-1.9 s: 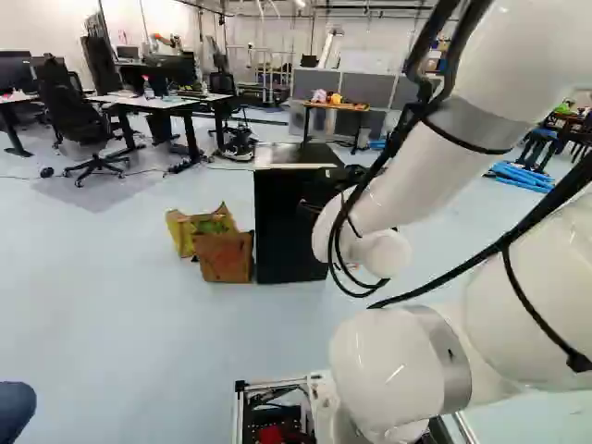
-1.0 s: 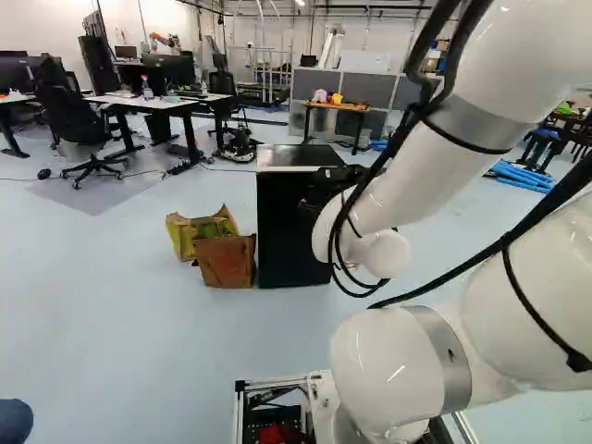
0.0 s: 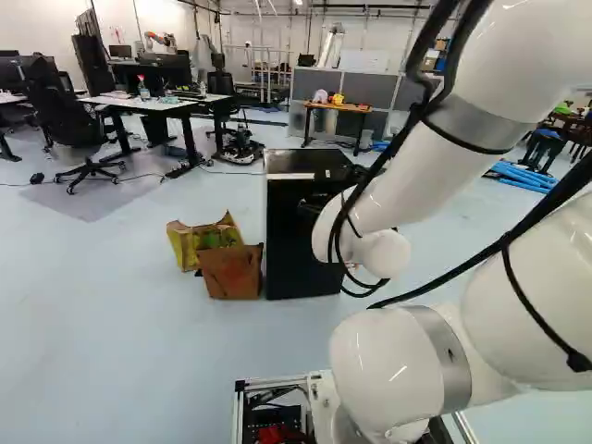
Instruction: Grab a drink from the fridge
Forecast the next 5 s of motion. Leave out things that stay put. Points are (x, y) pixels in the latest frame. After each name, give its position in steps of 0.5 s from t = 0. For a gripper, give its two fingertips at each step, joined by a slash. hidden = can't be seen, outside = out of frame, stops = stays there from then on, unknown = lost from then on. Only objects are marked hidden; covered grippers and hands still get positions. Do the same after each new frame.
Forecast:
black mini fridge door: (312, 240) (325, 244) (334, 248) stops
robot's right gripper: (303, 201)/(343, 201) (303, 201)/(343, 201) (303, 201)/(343, 201) (303, 201)/(343, 201) (301, 201)/(341, 200) (296, 197)/(336, 199) (295, 192)/(334, 199) (294, 193)/(333, 202) (292, 199)/(330, 209) (287, 199)/(325, 209) (282, 200)/(319, 210)

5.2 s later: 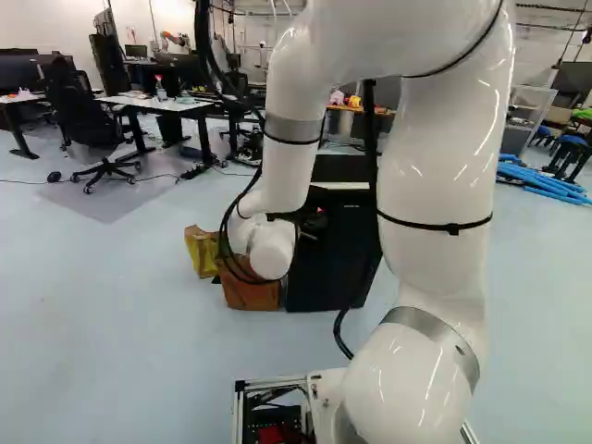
robot's right gripper: (280, 200)/(317, 210) (277, 198)/(313, 207) (280, 193)/(315, 204) (284, 191)/(317, 203) (289, 193)/(320, 207) (290, 192)/(320, 206) (291, 191)/(321, 206) (294, 191)/(323, 207) (295, 193)/(325, 209) stops

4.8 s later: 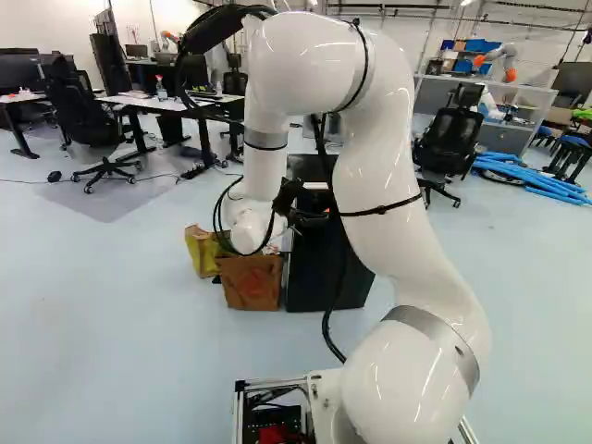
black mini fridge door: (337, 250) (337, 250) (337, 250) (337, 250) (337, 250) (337, 250) (337, 250) (338, 254) (339, 261) stops
robot's right gripper: (297, 194)/(327, 211) (296, 195)/(326, 211) (293, 194)/(322, 210) (294, 193)/(322, 210) (295, 193)/(323, 210) (296, 193)/(324, 210) (298, 192)/(325, 210) (302, 193)/(329, 212) (302, 196)/(331, 215) (304, 202)/(335, 220) (308, 208)/(341, 226)

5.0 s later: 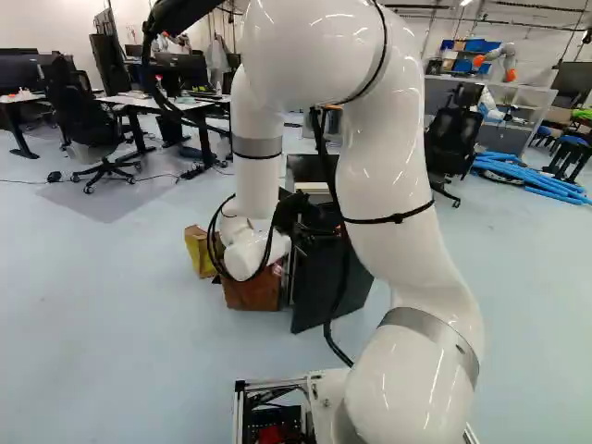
black mini fridge door: (340, 265) (342, 269) (346, 273) (350, 279) (357, 286) (369, 292) (381, 296) (392, 298) (395, 298) (398, 298) (402, 297)
robot's right gripper: (308, 208)/(341, 226) (312, 212)/(347, 229) (322, 216)/(358, 234) (334, 223)/(373, 242) (351, 231)/(392, 253) (373, 240)/(416, 267) (397, 247)/(436, 283) (419, 252)/(444, 298) (420, 255)/(443, 301) (421, 251)/(439, 296) (421, 245)/(430, 288)

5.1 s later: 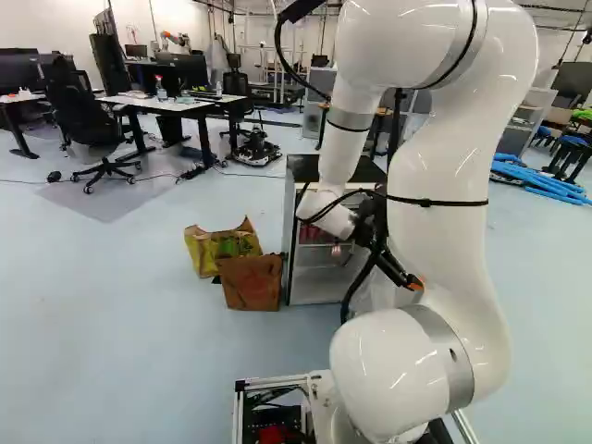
black mini fridge door: (403, 297) (408, 296) (415, 294) (424, 291) (432, 286) (437, 281) stops
robot's right gripper: (420, 244)/(428, 286) (421, 240)/(424, 279) (426, 236)/(424, 273) (433, 232)/(426, 267) (447, 229)/(434, 262) (461, 227)/(444, 258) (463, 228)/(446, 258) (458, 219)/(455, 254) (445, 208)/(459, 244) (430, 199)/(457, 232) (416, 192)/(450, 221)

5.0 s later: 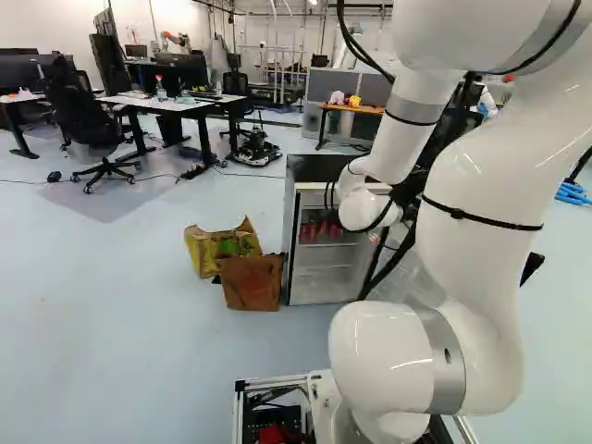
robot's right gripper: (416, 192)/(450, 221) (401, 189)/(440, 213) (384, 192)/(426, 211) (360, 201)/(401, 214) (336, 214)/(374, 220) (315, 230)/(351, 229) (308, 239)/(342, 236) (312, 243)/(344, 241) (314, 247)/(345, 246) stops

